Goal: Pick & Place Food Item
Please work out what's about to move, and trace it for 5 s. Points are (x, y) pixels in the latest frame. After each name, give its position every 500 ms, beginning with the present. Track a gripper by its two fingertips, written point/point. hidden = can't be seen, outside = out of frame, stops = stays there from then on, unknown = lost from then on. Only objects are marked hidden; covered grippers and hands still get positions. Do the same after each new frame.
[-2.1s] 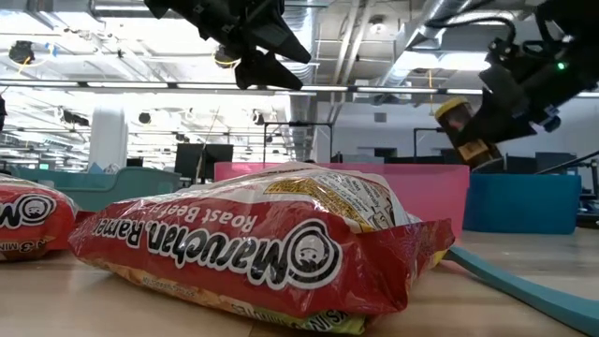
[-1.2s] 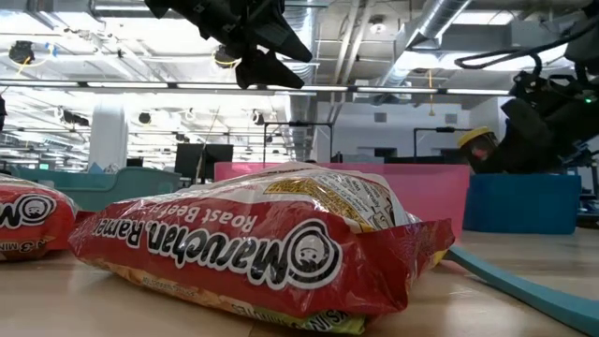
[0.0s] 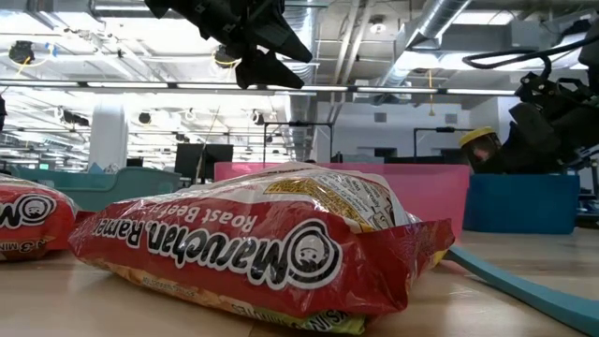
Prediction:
brown jar with yellow lid: (493, 162) (491, 177) (491, 183) (489, 184) (486, 185) (484, 186) (482, 187) hidden hidden hidden hidden
blue plastic bin: (518, 203) (517, 203) (517, 203) (514, 203) (510, 203) (507, 203) stops
robot's left gripper: (301, 84)/(308, 60) (301, 84)/(308, 60) (301, 84)/(308, 60) (301, 84)/(308, 60) (301, 84)/(308, 60) (301, 84)/(308, 61) (301, 84)/(308, 61) (301, 84)/(308, 61) (297, 90)/(302, 71) (278, 111)/(281, 97) (268, 93)/(269, 77)
robot's right gripper: (481, 171)/(494, 176) (480, 171)/(494, 176) (478, 163)/(487, 166) (479, 162)/(484, 163) (482, 163)/(485, 164) (485, 165)/(485, 165) (486, 167)/(486, 167) (487, 147)/(487, 147) (483, 143)/(483, 143) (471, 128)/(471, 128) (466, 121)/(466, 121)

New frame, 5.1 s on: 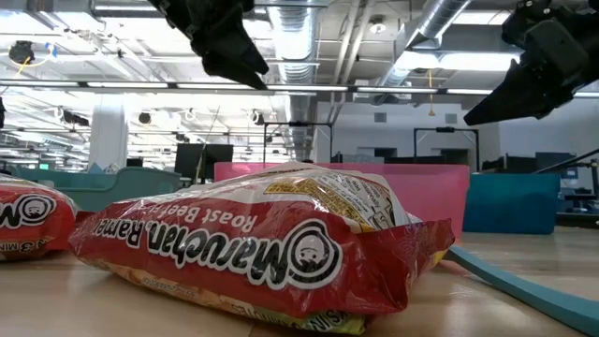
robot's left gripper: (261, 86)/(265, 73) (215, 73)/(223, 64) (196, 95)/(208, 84) (153, 130)/(173, 122) (119, 147)/(144, 141) (110, 170)/(136, 161) (102, 189)/(129, 179) (119, 187)/(143, 176) (125, 184)/(139, 179) (129, 183)/(134, 180) (133, 181)/(133, 181)

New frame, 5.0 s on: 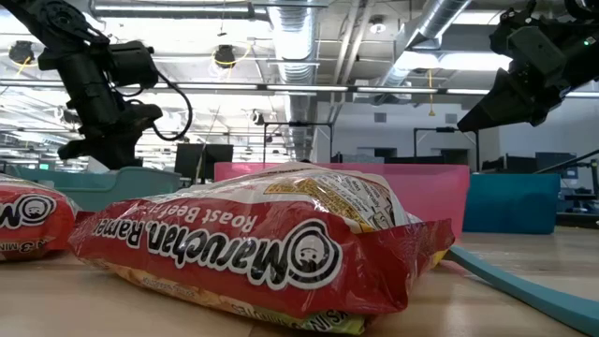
light blue and white snack bag: (124, 192) (129, 184) (137, 172) (159, 150) (187, 114) (217, 91) (250, 81) (267, 94) (281, 114) (294, 134) (301, 153)
robot's left gripper: (133, 181)/(133, 181) (141, 171)/(141, 171) (147, 152)/(147, 152) (165, 129)/(165, 129) (190, 93)/(190, 93) (210, 41)/(210, 41) (244, 40)/(244, 39) (273, 82)/(273, 82) (286, 102)/(286, 102) (287, 106)/(287, 106) (293, 137)/(293, 137)

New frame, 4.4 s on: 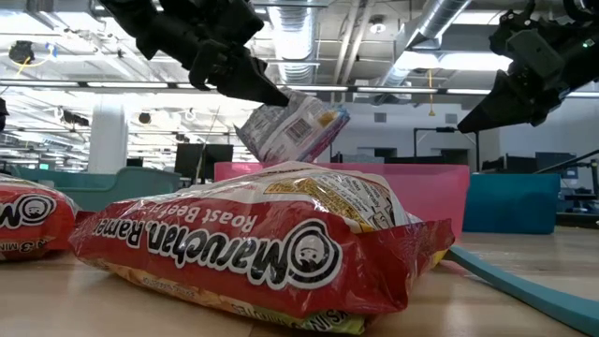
light blue and white snack bag: (292, 130) (300, 149) (303, 162) (299, 170) (295, 179) hidden hidden hidden hidden hidden hidden
robot's left gripper: (286, 102)/(286, 102) (290, 136)/(290, 136) (295, 135)/(295, 135) (295, 135)/(295, 136) (293, 138)/(292, 139) (293, 137)/(292, 140) (279, 92)/(280, 89) (252, 85)/(251, 79) (250, 83)/(247, 77) stops
robot's right gripper: (459, 129)/(459, 129) (456, 132)/(456, 132) (457, 132)/(457, 132) (457, 132)/(457, 132) (457, 132)/(457, 132) (457, 132)/(457, 132) (457, 132)/(457, 132) (454, 128)/(454, 128) (444, 111)/(444, 111) (402, 99)/(402, 99) (394, 116)/(394, 116)

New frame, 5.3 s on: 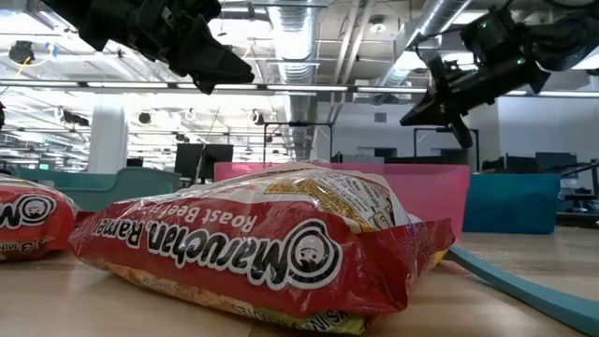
robot's left gripper: (252, 78)/(250, 72) (254, 74)/(252, 68) (254, 74)/(251, 68) (254, 74)/(252, 68) (255, 73)/(252, 67) (256, 69)/(254, 62) stops
robot's right gripper: (400, 123)/(400, 123) (418, 160)/(418, 160) (400, 182)/(400, 182) (412, 190)/(421, 200) (404, 184)/(413, 196) (401, 184)/(410, 195) (398, 201)/(407, 212) (383, 187)/(392, 199) (385, 191)/(394, 202) (388, 195)/(391, 198) (382, 191)/(382, 191)

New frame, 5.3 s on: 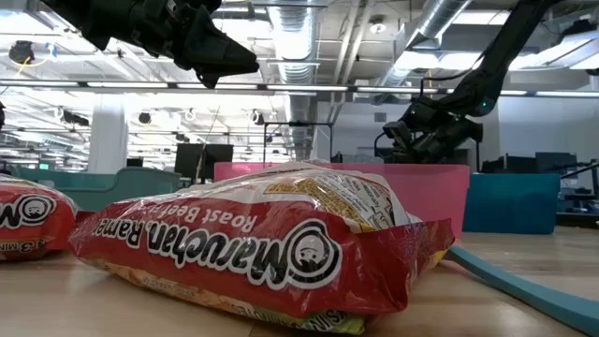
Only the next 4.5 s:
pink and yellow ramen packet: hidden hidden (384, 171) (383, 154) (384, 121) (387, 106) (383, 120) (378, 141) (381, 156) (383, 171)
robot's right gripper: (380, 189)/(380, 189) (378, 151)/(378, 151) (380, 127)/(380, 127) (384, 113)/(384, 113) (380, 74)/(380, 74) (382, 49)/(382, 49) (380, 53)/(380, 53) (366, 83)/(366, 83) (382, 123)/(382, 123) (393, 137)/(393, 137)

